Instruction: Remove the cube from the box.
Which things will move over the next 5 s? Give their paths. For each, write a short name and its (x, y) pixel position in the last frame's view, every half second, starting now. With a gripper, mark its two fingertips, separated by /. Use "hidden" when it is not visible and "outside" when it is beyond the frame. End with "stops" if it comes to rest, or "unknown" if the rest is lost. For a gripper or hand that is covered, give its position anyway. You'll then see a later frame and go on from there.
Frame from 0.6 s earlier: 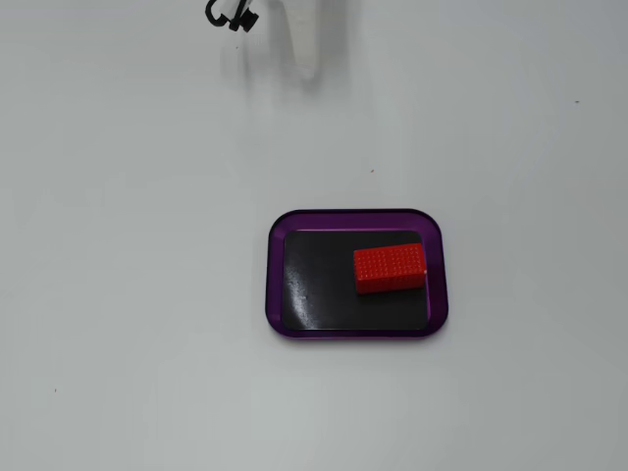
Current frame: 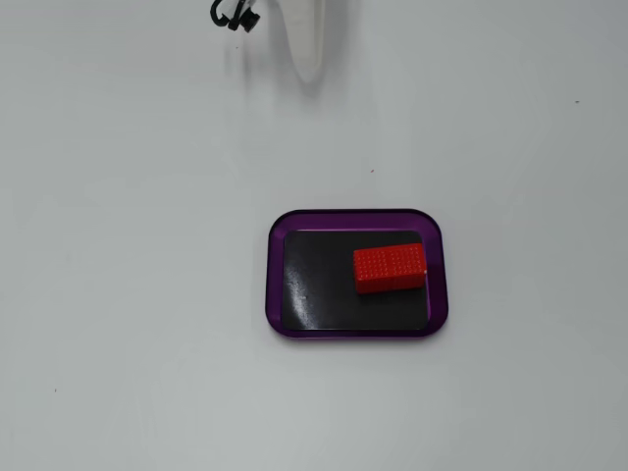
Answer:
red block: (390, 268) (390, 268) (390, 268) (390, 268) (390, 268) (390, 268) (395, 244) (393, 190) (343, 77) (335, 66) (334, 91)
white robot gripper: (307, 80)/(310, 80) (318, 136)/(320, 125) (329, 192)/(330, 170) (350, 251)/(349, 213) (377, 300)/(375, 241) (378, 304)/(377, 253) (383, 275)/(381, 232) (380, 222)/(377, 177) (326, 106)/(326, 64) (320, 90)/(320, 56) (321, 113)/(320, 80)

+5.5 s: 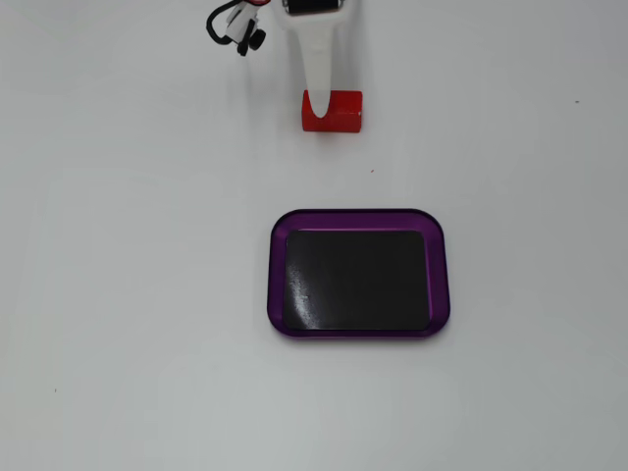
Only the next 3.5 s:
white robot gripper: (320, 117)/(320, 79) outside (249, 89)/(259, 87) (258, 85)/(265, 85) (267, 80)/(272, 82) stops

